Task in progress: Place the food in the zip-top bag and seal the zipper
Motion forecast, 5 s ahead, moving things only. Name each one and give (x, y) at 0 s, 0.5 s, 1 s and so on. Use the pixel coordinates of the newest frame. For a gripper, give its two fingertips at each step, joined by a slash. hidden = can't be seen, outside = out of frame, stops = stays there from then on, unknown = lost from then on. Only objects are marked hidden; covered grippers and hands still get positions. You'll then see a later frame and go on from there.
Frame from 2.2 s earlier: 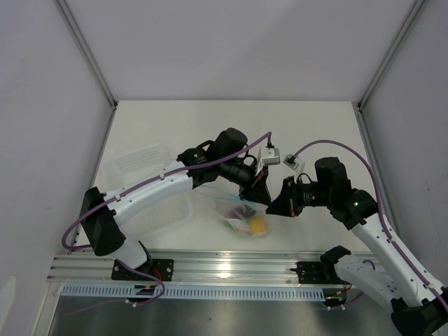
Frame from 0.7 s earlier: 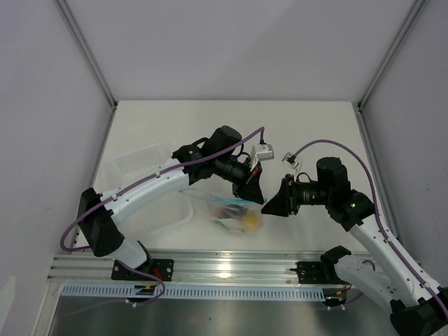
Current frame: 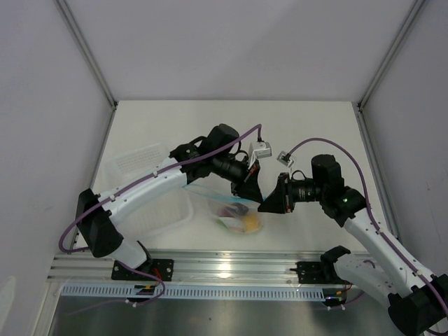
orange toy fruit: (251, 223) (251, 223) (253, 221) (257, 215) (258, 210) (251, 217) (250, 221) (251, 225) (251, 224) (251, 220) (253, 216)
green toy cucumber: (228, 225) (230, 226) (231, 226) (236, 223) (237, 219) (230, 222) (230, 225) (234, 231) (233, 230) (233, 228) (235, 225)
pink toy onion: (237, 222) (239, 222) (239, 221) (243, 218) (246, 215) (238, 219) (237, 221) (238, 226) (238, 226) (239, 224) (239, 221)
robot's left gripper: (262, 200)/(263, 200) (263, 199)/(263, 199) (261, 199)/(262, 200) (261, 194)/(261, 194) (259, 194)/(259, 195) (257, 199)/(257, 199) (257, 199)/(257, 199) (258, 199)/(258, 199) (257, 197)/(257, 197) stops
robot's right gripper: (258, 208)/(258, 207) (257, 209)/(258, 208) (256, 205)/(256, 205) (260, 198)/(260, 198) (261, 194)/(261, 194) (259, 199)/(261, 197) (257, 207)/(259, 204) (250, 208)/(250, 207) (249, 204)/(249, 204) (250, 199)/(250, 199) (253, 196)/(253, 196)

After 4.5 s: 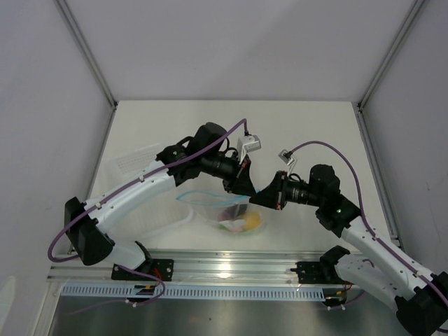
clear zip-top bag with blue zipper: (226, 209) (227, 212) (227, 216) (223, 216) (219, 215) (219, 215) (218, 215) (224, 214) (229, 212) (220, 215) (220, 217)
orange toy fruit: (251, 220) (253, 215) (252, 213) (248, 216) (245, 218) (245, 218) (244, 220) (248, 215) (250, 215) (240, 217) (240, 219)
purple toy eggplant: (233, 211) (232, 214) (233, 212) (230, 213) (227, 213) (227, 213) (227, 214) (229, 214) (230, 213) (220, 218) (220, 220)
green toy cucumber: (233, 228) (235, 224) (236, 221) (231, 221) (226, 223) (226, 223) (225, 224) (228, 223) (228, 229) (222, 237) (221, 239)
pink toy onion: (239, 223) (239, 221) (239, 222) (234, 222) (230, 222) (230, 222) (229, 222) (233, 221) (238, 223) (230, 228) (229, 229)
robot's left gripper: (256, 195)/(256, 195) (253, 197)/(253, 197) (247, 201)/(247, 201) (244, 204)/(244, 204) (245, 205)/(245, 205) (245, 206)/(245, 206) (243, 207)/(243, 207) (244, 201)/(244, 202) (235, 200)/(235, 200) (216, 204)/(216, 205) (217, 210)/(217, 210)
robot's right gripper: (250, 198)/(250, 198) (253, 196)/(253, 196) (254, 195)/(254, 195) (254, 194)/(256, 191) (250, 200)/(252, 197) (246, 202)/(246, 201) (244, 202)/(244, 202) (257, 191)/(257, 191) (265, 185)/(265, 185) (276, 182)/(276, 182) (253, 194)/(260, 187)

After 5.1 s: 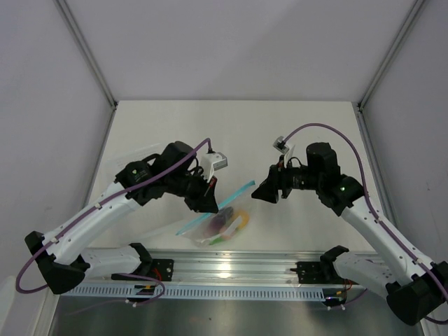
clear zip-top bag with blue zipper: (220, 217) (219, 220) (219, 221) (218, 225) (220, 224) (235, 212) (244, 206) (251, 200) (256, 171) (255, 166) (254, 163)
orange toy fruit: (240, 219) (238, 223) (239, 223) (241, 223) (244, 222) (256, 215) (266, 213) (269, 210) (269, 190) (270, 182) (271, 177)
purple toy eggplant: (220, 220) (217, 224) (217, 225) (218, 225) (221, 224) (235, 213) (244, 208) (248, 203) (243, 184) (247, 176) (251, 170)
green toy cucumber: (221, 239) (220, 242) (220, 242) (221, 242) (223, 241) (234, 230) (242, 225) (245, 219) (248, 199) (250, 190) (252, 184)
pink toy onion: (229, 230) (228, 233) (228, 233) (230, 233) (232, 232) (243, 225) (252, 221) (255, 215) (255, 188) (257, 178) (258, 172)
robot's left gripper: (217, 210)/(217, 210) (218, 212)/(218, 212) (218, 213)/(218, 213) (219, 213)/(219, 213) (221, 212)/(221, 213) (221, 205)/(221, 205) (219, 202)/(219, 202) (206, 194)/(218, 201) (193, 164)/(217, 174) (189, 186)/(209, 193) (183, 195)/(203, 196)
robot's right gripper: (252, 194)/(259, 186) (246, 193)/(249, 187) (244, 195)/(245, 191) (239, 201)/(240, 198) (238, 203)/(238, 203) (251, 188)/(251, 188) (268, 184)/(268, 184) (273, 185)/(273, 185) (277, 153)/(277, 153) (271, 139)/(291, 144) (267, 165)/(291, 166)

